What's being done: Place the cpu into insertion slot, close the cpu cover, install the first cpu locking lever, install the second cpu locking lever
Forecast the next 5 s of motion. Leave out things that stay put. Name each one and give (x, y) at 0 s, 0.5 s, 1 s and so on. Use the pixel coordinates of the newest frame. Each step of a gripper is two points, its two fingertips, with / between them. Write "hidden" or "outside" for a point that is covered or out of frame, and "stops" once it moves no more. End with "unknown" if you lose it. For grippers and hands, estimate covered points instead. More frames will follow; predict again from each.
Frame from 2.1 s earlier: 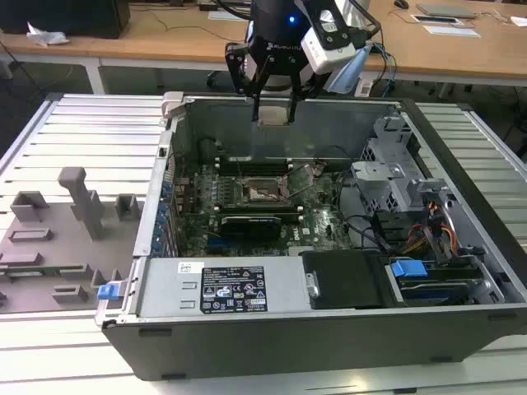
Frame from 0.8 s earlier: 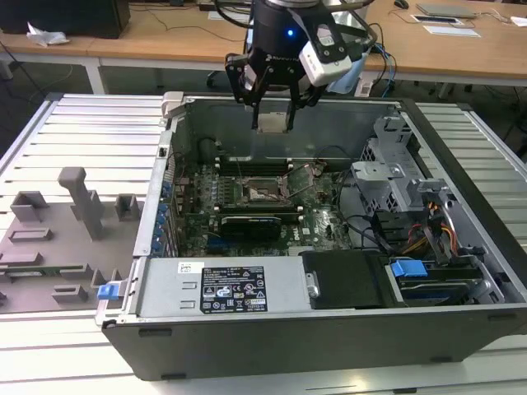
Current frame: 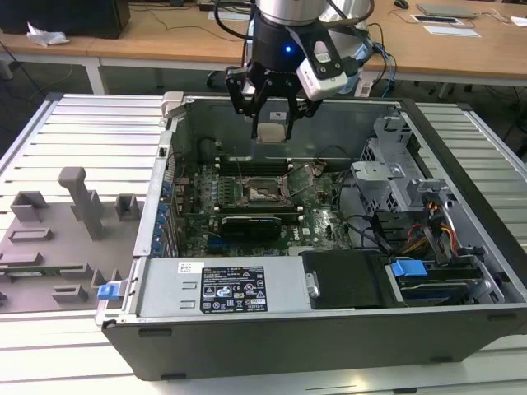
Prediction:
silver cpu chip: (271, 133) (270, 137) (270, 141) (269, 146) (269, 150) (270, 151) stops
gripper: (285, 138)/(257, 137) (285, 142)/(257, 140) (284, 145)/(257, 144) (284, 150)/(256, 149) (284, 154)/(256, 153) (284, 156)/(257, 153) (285, 158)/(259, 152) (286, 159)/(260, 152) (287, 160)/(262, 151) stops

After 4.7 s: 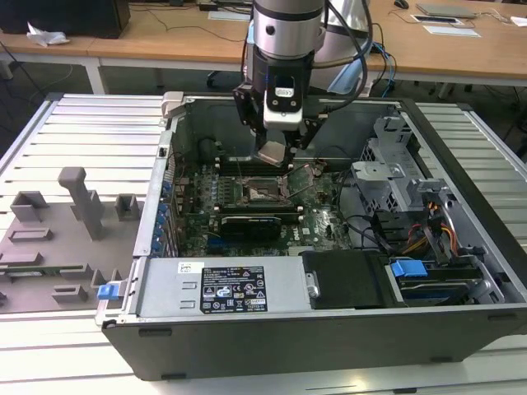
silver cpu chip: (272, 153) (272, 154) (273, 155) (273, 156) (274, 158) (274, 159) (275, 160) stops
gripper: (287, 161)/(263, 151) (287, 162)/(265, 151) (287, 164)/(266, 151) (287, 165)/(267, 151) (287, 167)/(269, 152) (286, 169)/(270, 154) (286, 171)/(272, 154) (285, 172)/(273, 155) stops

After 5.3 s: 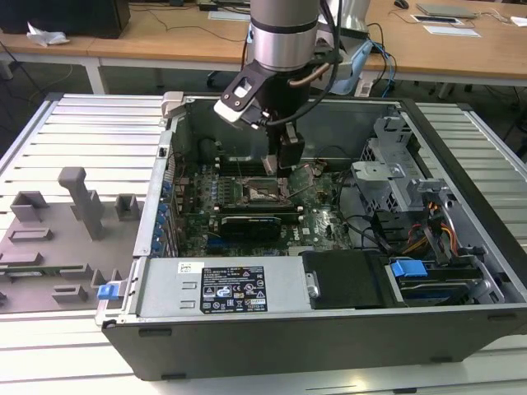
silver cpu chip: (277, 164) (275, 167) (275, 170) (274, 172) (274, 174) (273, 176) (271, 178) (268, 180) (267, 182) (265, 184) (264, 186)
gripper: (283, 177)/(277, 159) (281, 181)/(276, 163) (279, 183)/(275, 165) (279, 184)/(274, 167) (278, 187)/(274, 170) (276, 189)/(272, 172) (273, 192)/(270, 174) (271, 193)/(268, 175) (268, 193)/(265, 176) (265, 197)/(263, 180) (265, 197)/(263, 180)

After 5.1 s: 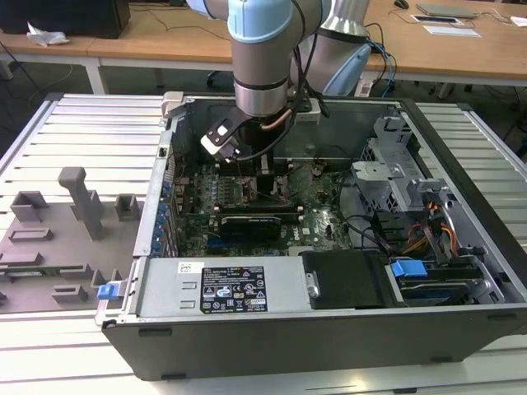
gripper: (265, 198)/(263, 181) (265, 200)/(263, 183) (265, 200)/(263, 183) (264, 200)/(263, 183) (264, 201)/(263, 183) (264, 201)/(263, 181) (265, 196)/(263, 177) (265, 195)/(263, 175) (265, 192)/(264, 180) (264, 187)/(264, 185) (264, 186)/(264, 186)

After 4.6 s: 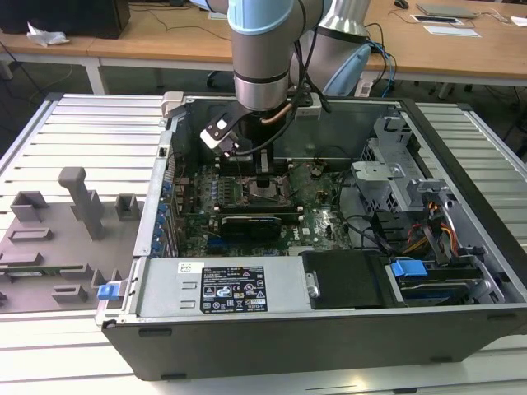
gripper: (264, 186)/(264, 186) (266, 186)/(266, 186) (267, 185)/(267, 185) (268, 177)/(268, 177) (269, 168)/(269, 168) (269, 167)/(269, 167) (269, 167)/(269, 167) (269, 167)/(269, 167) (269, 166)/(269, 166) (272, 166)/(272, 166) (276, 166)/(276, 166)

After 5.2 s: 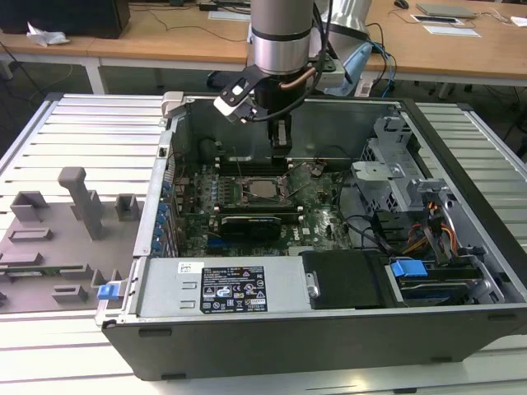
gripper: (279, 166)/(279, 166) (288, 166)/(288, 165) (296, 166)/(296, 165) (306, 166)/(306, 165) (313, 166)/(313, 165) (319, 166)/(319, 166) (320, 171)/(320, 170) (320, 174)/(320, 174) (320, 174)/(320, 174) (311, 174)/(310, 174) (310, 174)/(310, 174)

